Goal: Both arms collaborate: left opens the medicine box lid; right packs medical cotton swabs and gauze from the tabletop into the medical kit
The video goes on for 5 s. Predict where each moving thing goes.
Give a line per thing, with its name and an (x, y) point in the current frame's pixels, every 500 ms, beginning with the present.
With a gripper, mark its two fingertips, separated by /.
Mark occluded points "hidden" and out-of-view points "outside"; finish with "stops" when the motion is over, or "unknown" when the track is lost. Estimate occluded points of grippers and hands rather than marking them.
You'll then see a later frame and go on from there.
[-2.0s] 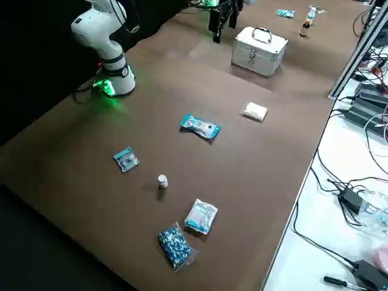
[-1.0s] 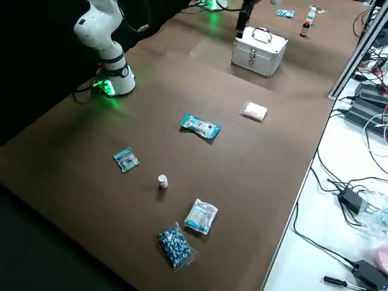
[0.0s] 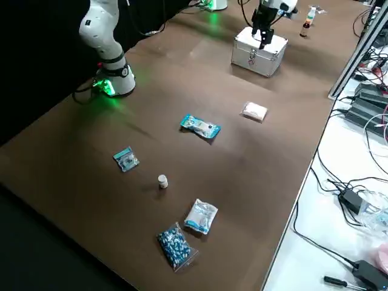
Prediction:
robot's left gripper: outside outside outside (266, 17)/(270, 13) (263, 26)/(266, 21) (263, 33)/(265, 28) (263, 33)/(263, 31) (263, 33)/(264, 32) (264, 30)/(265, 29) (267, 25)/(267, 24) (271, 17)/(272, 15)
robot's right gripper: (261, 47)/(255, 33) (262, 57)/(250, 45) (266, 61)/(251, 52) (261, 64)/(247, 56) (258, 61)/(244, 54) (258, 57)/(246, 50) (256, 56)/(248, 52) stops

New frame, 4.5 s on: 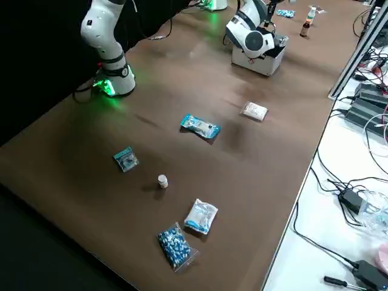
silver medicine box with hinged lid: (260, 50) (261, 47) (263, 43) (264, 41) stops
robot's left gripper: (266, 25)/(267, 24) (271, 17)/(272, 16) (273, 16)/(273, 14) (276, 15)/(276, 13) (279, 15)/(281, 9) outside outside outside outside outside outside
robot's right gripper: (256, 55)/(251, 53) (256, 54)/(251, 52) (256, 54)/(251, 52) (256, 54)/(251, 52) (256, 54)/(251, 52) (255, 55)/(250, 53) (256, 55)/(246, 51) (262, 55)/(247, 49) (272, 49)/(256, 40) (278, 53)/(263, 39) (280, 57)/(270, 38)

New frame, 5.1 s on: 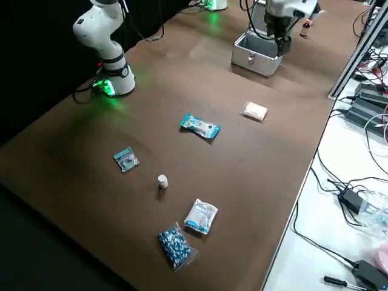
robot's right gripper: (279, 54)/(270, 36) (259, 50)/(261, 32) (247, 43)/(256, 28) (240, 48)/(249, 34) (231, 41)/(242, 29) (228, 37)/(241, 24) (228, 37)/(240, 24) (224, 53)/(235, 41) (207, 92)/(220, 80) (198, 120)/(208, 110) (192, 127)/(200, 119)

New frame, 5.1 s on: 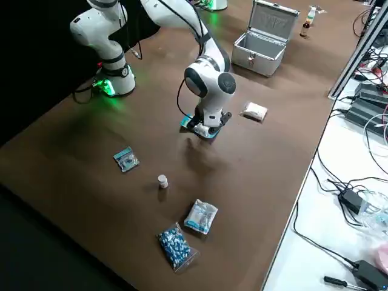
long blue cotton swab packet: (200, 127) (200, 127) (204, 122) (231, 84) (254, 51) (260, 42) hidden hidden hidden hidden hidden
robot's right gripper: (192, 127)/(200, 120) (193, 128)/(198, 122) (199, 125)/(200, 125) (227, 88)/(228, 87) (249, 50)/(250, 49) (258, 37)/(259, 36) (253, 40)/(256, 37) (255, 47)/(263, 39) (257, 84)/(266, 73) (259, 101)/(267, 90) (254, 114)/(260, 103)

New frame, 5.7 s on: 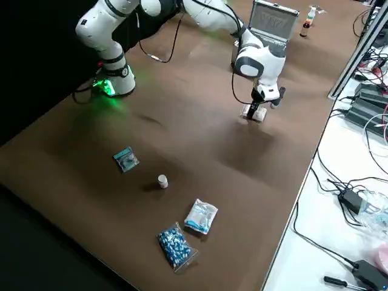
white gauze packet: (254, 112) (262, 86) (270, 60) hidden hidden hidden hidden hidden hidden hidden hidden
robot's right gripper: (251, 117)/(256, 108) (258, 111)/(261, 107) (269, 71)/(271, 67) (264, 46)/(267, 42) (259, 44)/(267, 35) (259, 45)/(269, 35) (264, 55)/(275, 44) (253, 73)/(265, 59) (236, 47)/(250, 32) (231, 39)/(246, 26) (229, 27)/(244, 15)

